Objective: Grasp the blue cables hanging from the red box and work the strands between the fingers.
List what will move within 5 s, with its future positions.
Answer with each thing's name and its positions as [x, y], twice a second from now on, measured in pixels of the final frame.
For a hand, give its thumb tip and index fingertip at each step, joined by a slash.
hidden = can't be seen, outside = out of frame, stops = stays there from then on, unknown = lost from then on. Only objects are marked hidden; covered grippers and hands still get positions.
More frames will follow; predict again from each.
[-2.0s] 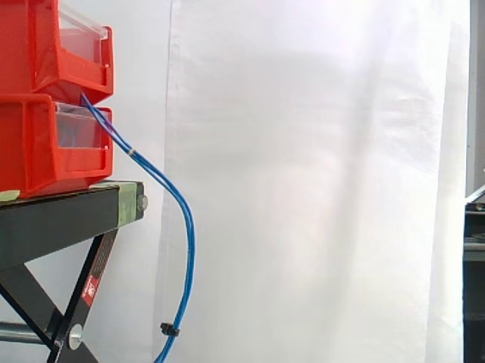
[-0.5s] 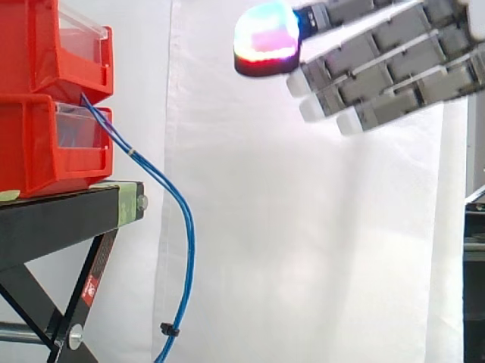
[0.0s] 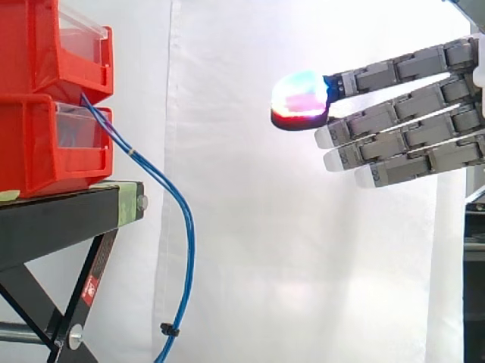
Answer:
five-fingered robot hand: [415, 0]/[277, 103] [396, 40]/[276, 163] [381, 45]/[272, 163] [313, 102]/[225, 198] [274, 94]/[206, 184] [238, 107]/[180, 193] [203, 135]/[151, 216] [169, 162]/[121, 240] [138, 167]/[86, 253] [135, 174]/[81, 263] [136, 172]/[79, 264]

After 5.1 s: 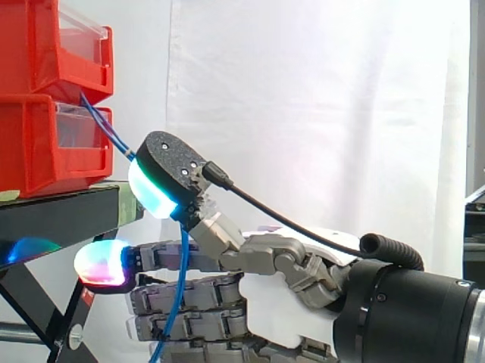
blue cable bundle: [183, 218] [179, 217] [175, 217] [171, 216] [172, 217] [173, 217] [194, 210] [209, 207] [219, 205] [234, 202] [247, 201]
five-fingered robot hand: [136, 171]/[79, 263] [130, 166]/[73, 265] [124, 162]/[67, 267] [118, 157]/[61, 269] [118, 161]/[60, 275] [118, 165]/[59, 281] [119, 157]/[60, 281] [118, 157]/[60, 286] [119, 156]/[60, 293] [126, 134]/[68, 284] [137, 103]/[89, 260]

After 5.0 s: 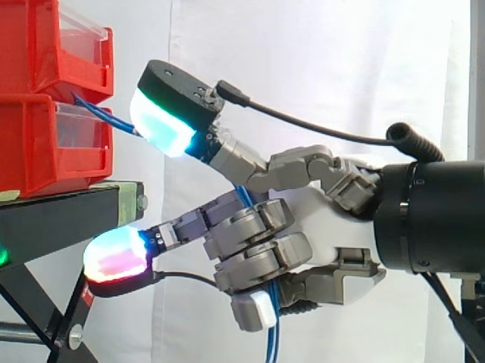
blue cable bundle: [247, 201] [253, 199] [254, 200] [255, 200] [255, 200] [255, 200] [255, 200] [255, 200] [254, 194] [253, 189] [271, 180]
five-fingered robot hand: [137, 103]/[89, 260] [145, 100]/[101, 255] [145, 102]/[102, 255] [146, 103]/[103, 255] [147, 102]/[102, 255] [148, 101]/[102, 255] [148, 101]/[102, 255] [148, 101]/[102, 255] [138, 73]/[99, 228] [127, 45]/[96, 200] [139, 36]/[106, 172]

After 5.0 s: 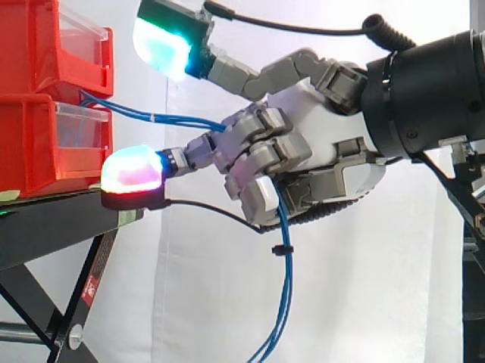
blue cable bundle: [271, 180] [293, 145] [299, 140] [302, 138] [304, 138] [306, 138] [301, 138] [305, 138] [312, 139] [319, 135] [328, 106]
five-fingered robot hand: [139, 36]/[106, 172] [146, 9]/[115, 119] [150, 19]/[128, 98] [152, 33]/[133, 88] [152, 49]/[134, 85] [152, 58]/[131, 92] [152, 33]/[133, 85] [154, 49]/[136, 90] [157, 68]/[127, 105] [160, 66]/[135, 101] [169, 37]/[143, 69]

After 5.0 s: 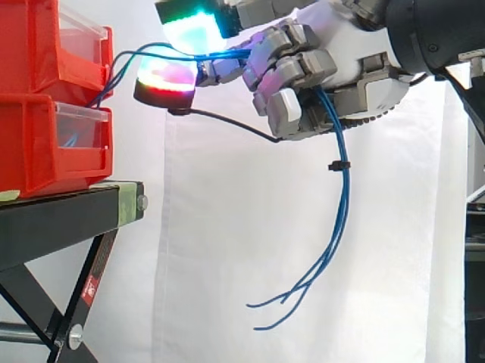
blue cable bundle: [328, 106] [342, 107] [343, 114] [335, 122] [327, 130] [330, 133] [336, 132] [339, 132] [338, 131] [339, 131] [342, 134]
five-fingered robot hand: [169, 37]/[143, 69] [183, 59]/[153, 87] [184, 67]/[159, 94] [180, 62]/[157, 90] [175, 57]/[156, 85] [172, 41]/[163, 77] [175, 23]/[172, 71] [177, 25]/[173, 74] [176, 50]/[163, 86] [176, 67]/[157, 98] [180, 71]/[167, 99]

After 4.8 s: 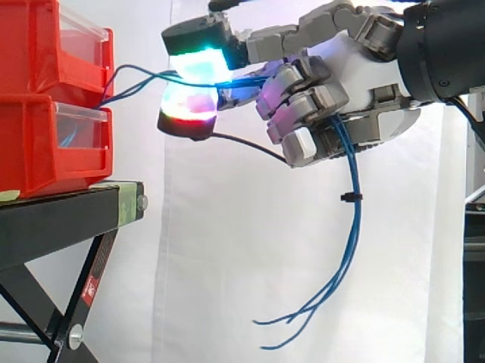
blue cable bundle: [342, 132] [342, 135] [337, 135] [336, 134] [343, 135] [341, 135] [337, 136] [334, 136] stops
five-fingered robot hand: [177, 67]/[167, 96] [185, 76]/[167, 104] [184, 73]/[170, 100] [185, 76]/[172, 104] [185, 83]/[174, 113] [188, 86]/[172, 115] [189, 85]/[170, 113] [186, 75]/[171, 103] [183, 64]/[184, 94] [179, 52]/[199, 84] [176, 42]/[211, 76]

